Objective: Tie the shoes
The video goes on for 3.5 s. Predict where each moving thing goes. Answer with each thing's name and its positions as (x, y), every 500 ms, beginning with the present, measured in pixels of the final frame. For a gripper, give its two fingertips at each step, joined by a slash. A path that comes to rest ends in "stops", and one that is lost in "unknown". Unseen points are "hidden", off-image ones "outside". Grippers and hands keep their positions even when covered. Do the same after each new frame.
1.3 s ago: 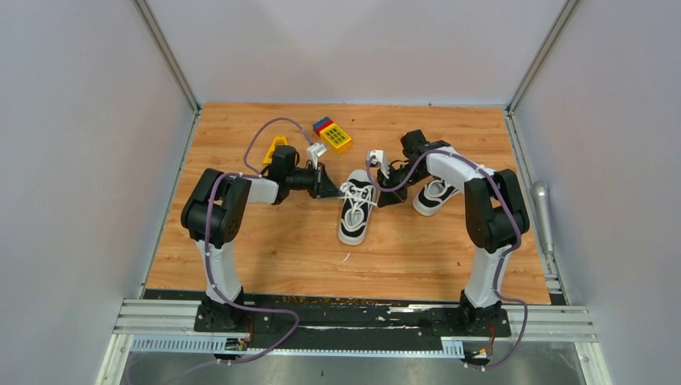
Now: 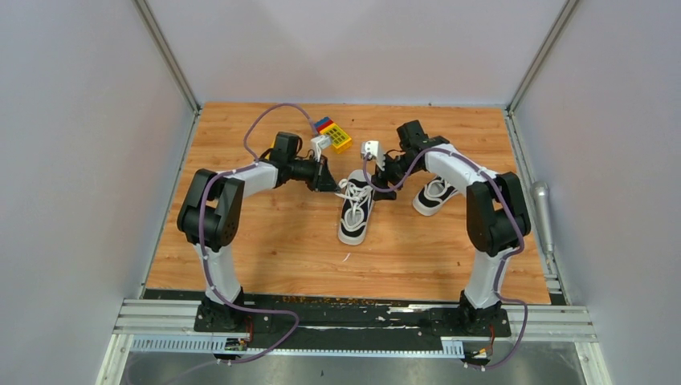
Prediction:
robot's left gripper: (340, 190)/(340, 190) (340, 192)/(340, 192) (338, 193)/(338, 193) (329, 194)/(329, 194) (324, 196)/(324, 196) (323, 195)/(323, 195) stops
robot's right gripper: (374, 199)/(375, 182) (364, 193)/(363, 187) (374, 199)/(374, 198) (383, 207)/(383, 206) (387, 206)/(387, 205) (388, 205)/(388, 204) (388, 205)/(388, 204) (388, 198)/(390, 194)

